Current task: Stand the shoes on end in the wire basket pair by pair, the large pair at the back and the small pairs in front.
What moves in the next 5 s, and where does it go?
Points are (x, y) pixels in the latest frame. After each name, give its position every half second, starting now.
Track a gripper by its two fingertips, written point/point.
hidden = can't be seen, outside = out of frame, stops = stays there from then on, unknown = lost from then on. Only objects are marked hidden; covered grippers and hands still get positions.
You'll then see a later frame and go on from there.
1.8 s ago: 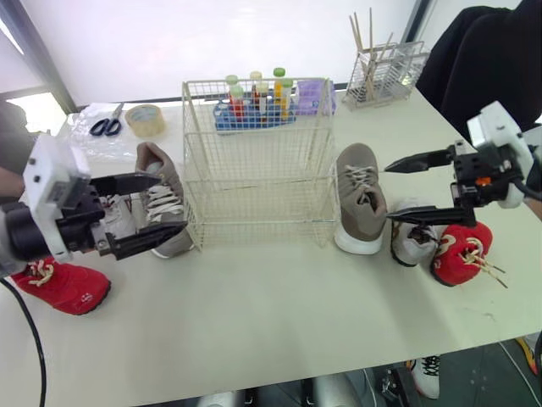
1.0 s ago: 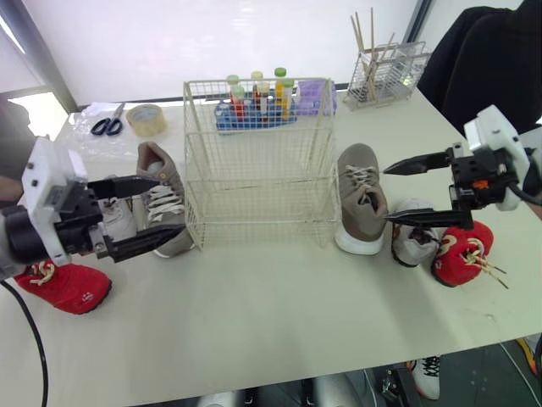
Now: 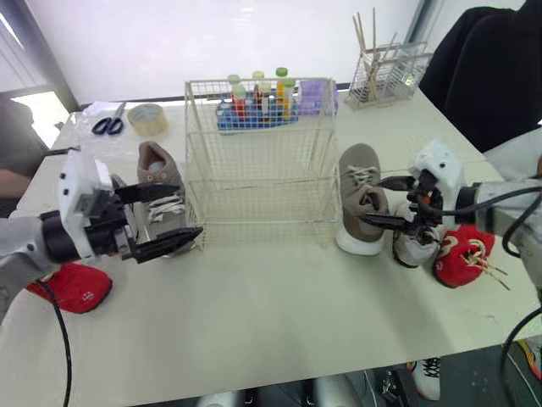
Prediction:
cream wire basket: (261, 165) (259, 165) (257, 165) (256, 165) (256, 165) (237, 170) (239, 173) (241, 176) stops
large grey sneaker: (361, 199) (358, 199) (356, 199) (354, 198) (354, 198) (351, 198) (352, 198) (353, 198) (353, 198) (351, 198) (348, 198)
large grey sneaker: (164, 200) (163, 200) (162, 201) (161, 201) (161, 201) (152, 203) stops
small white sneaker with dark laces: (415, 232) (413, 232) (411, 231) (409, 231) (409, 231) (409, 231) (409, 231) (409, 231) (409, 231) (406, 229) (404, 228)
left gripper: (181, 187)/(203, 229) (190, 183)/(211, 224) (199, 178)/(219, 220) (207, 173)/(227, 215) (207, 168)/(229, 211) (204, 163)/(227, 206) (205, 161)/(228, 204) (206, 160)/(229, 203) (207, 159)/(229, 201) (210, 157)/(232, 200) (213, 156)/(235, 200)
right gripper: (377, 184)/(357, 217) (352, 190)/(339, 228) (327, 196)/(321, 239) (302, 203)/(302, 249) (300, 218)/(299, 229) (296, 226)/(296, 232) (316, 191)/(308, 211) (336, 156)/(320, 189) (356, 121)/(333, 168) (358, 150)/(342, 185) (361, 178)/(350, 203)

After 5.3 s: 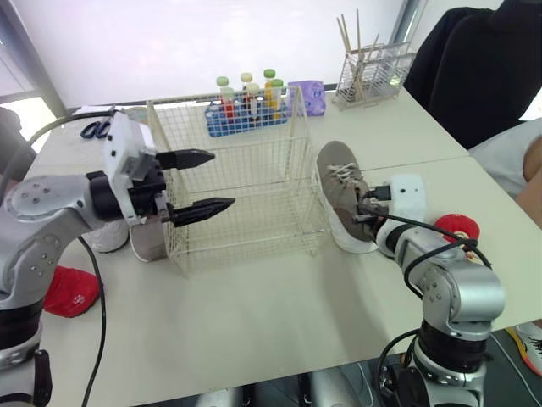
large grey sneaker: (346, 198) (328, 123) (309, 49) (267, 102) (246, 110) (253, 62) (255, 52) (257, 50) (258, 49) (267, 52) (276, 55)
left gripper: (215, 155)/(236, 199) (195, 120)/(218, 158) (174, 85)/(200, 116) (150, 80)/(173, 108) (161, 103)/(178, 119) (165, 82)/(181, 87) (172, 82)/(187, 83) (179, 87)/(193, 87) (186, 92)/(200, 90) (182, 114)/(202, 124) (179, 136)/(204, 158)
right gripper: (362, 195)/(356, 214) (369, 121)/(361, 139) (375, 47)/(366, 65) (329, 92)/(327, 108) (311, 98)/(309, 114) (389, 32)/(375, 66) (382, 15)/(367, 43) (354, 9)/(340, 25) (326, 4)/(313, 7) (316, 16)/(306, 23) (305, 28)/(299, 39)

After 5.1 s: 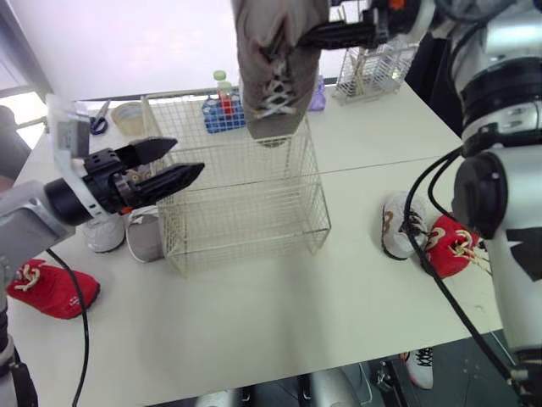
cream wire basket: (239, 179) (240, 179) (241, 178) (242, 178) (244, 177) (246, 176) (246, 176) (244, 176) (247, 175) (251, 173) (254, 172)
large grey sneaker: (278, 55) (274, 74) (270, 92) (270, 106) (277, 110) (281, 110) (281, 110) (279, 110) (284, 108) (289, 107) (292, 108)
large grey sneaker: (148, 202) (148, 202) (148, 202) (148, 202) (148, 202) (148, 202) (148, 202) (142, 203) (103, 105) (138, 21) (200, 39)
left gripper: (178, 141)/(205, 165) (179, 137)/(207, 162) (180, 134)/(210, 159) (178, 131)/(209, 158) (125, 122)/(163, 145) (75, 124)/(111, 135) (135, 168)/(142, 163) (138, 165)/(140, 178) (68, 76)/(82, 71) outside (174, 4)/(193, 7)
right gripper: (303, 31)/(297, 42) (299, 50)/(293, 78) (295, 70)/(289, 113) (305, 61)/(300, 115) (313, 37)/(316, 102) (290, 59)/(306, 134) (276, 78)/(291, 156) (280, 74)/(291, 152) (281, 72)/(289, 147) (288, 68)/(290, 141) (297, 65)/(295, 137)

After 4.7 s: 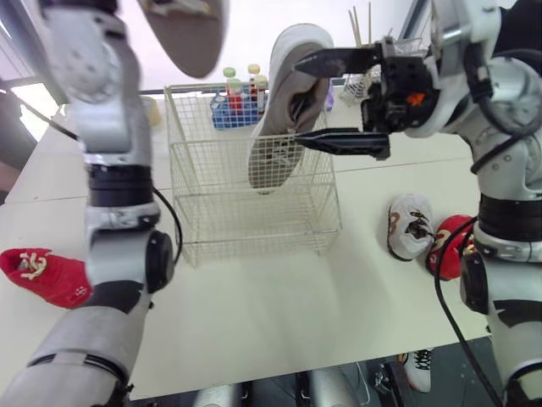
large grey sneaker: (180, 7) (213, 61) (221, 97) (226, 107) (228, 108) (227, 108) (228, 111) (221, 112) stops
small white sneaker with dark laces: (410, 226) (412, 228) (412, 228) (412, 228) (412, 228) (412, 228) (412, 229) (403, 225) (413, 79) (299, 93) (264, 123)
left gripper: outside (174, 4)/(193, 7) (160, 55)/(214, 71) (144, 99)/(197, 122) (154, 133)/(191, 163) (205, 156)/(223, 194) (215, 158)/(232, 197) (215, 154)/(234, 194) (202, 120)/(222, 151) (197, 102)/(215, 131) (209, 114)/(224, 132)
right gripper: (292, 66)/(291, 138) (300, 64)/(297, 137) (299, 65)/(297, 137) (318, 62)/(313, 130) (354, 99)/(343, 148) (406, 196)/(386, 206) (412, 226)/(391, 239) (406, 224)/(394, 237) (440, 93)/(424, 107) (357, 94)/(348, 114) (321, 113)/(317, 133)

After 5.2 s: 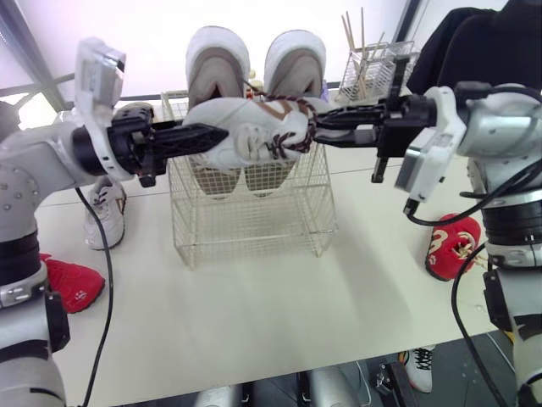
small white sneaker with dark laces: (261, 131) (266, 95) (274, 71) (286, 67) (298, 71) (303, 125) (293, 162) (283, 171) (285, 171) stops
small white sneaker with white laces: (105, 211) (105, 211) (105, 211) (105, 211) (105, 211) (105, 211) (105, 211) (103, 212) (104, 212) (102, 173) (96, 109)
left gripper: (216, 120)/(229, 133) (216, 100)/(229, 104) (222, 88)/(235, 88) (231, 89)/(245, 87) (223, 137)/(245, 156) (212, 161)/(234, 193) (207, 165)/(232, 199) (174, 148)/(205, 177) (114, 160)/(130, 171) (81, 141)/(87, 145) (69, 82)/(79, 90)
right gripper: (315, 119)/(313, 137) (356, 85)/(361, 109) (365, 62)/(366, 75) (329, 42)/(319, 54) (322, 40)/(314, 59) (320, 94)/(320, 118) (296, 129)/(298, 163) (303, 108)/(315, 163) (288, 114)/(310, 181) (269, 116)/(291, 184) (262, 93)/(276, 157)

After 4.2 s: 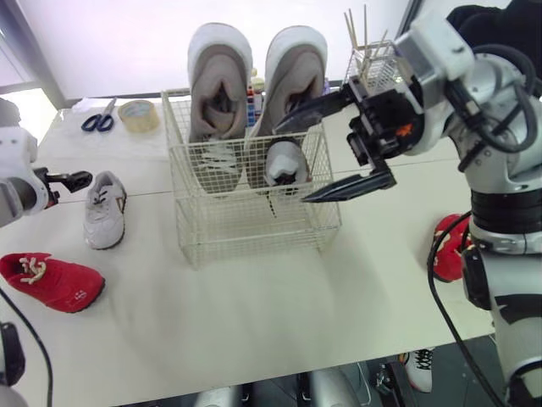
cream wire basket: (251, 175) (251, 175) (251, 175) (251, 175) (251, 175) (251, 175) (251, 174) (255, 172) (259, 170) stops
large grey sneaker: (286, 109) (286, 109) (286, 109) (286, 109) (286, 109) (286, 109) (287, 108) (292, 107) (297, 106) stops
large grey sneaker: (219, 109) (219, 107) (218, 106) (218, 105) (219, 106) (221, 107) (223, 108) (229, 107) (234, 106) stops
small white sneaker with white laces: (105, 211) (99, 147) (94, 83) (94, 33) (119, 40) (145, 46) (170, 59) (194, 101) (213, 132) (224, 146) (224, 156)
left gripper: (88, 176)/(92, 177) (76, 117)/(84, 123) (64, 59)/(76, 69) (59, 12)/(74, 24) (79, 8)/(99, 16) (99, 5)/(123, 8) (122, 12)/(148, 14) (158, 64)/(177, 76) (184, 103)/(201, 122) (192, 123)/(213, 143) (187, 148)/(212, 171)
right gripper: (273, 130)/(301, 200) (266, 107)/(285, 173) (259, 84)/(270, 147) (257, 69)/(261, 128) (274, 88)/(277, 140) (291, 106)/(294, 153) (307, 123)/(310, 165) (318, 130)/(324, 176) (326, 135)/(333, 182) (331, 134)/(336, 182) (347, 133)/(347, 178)

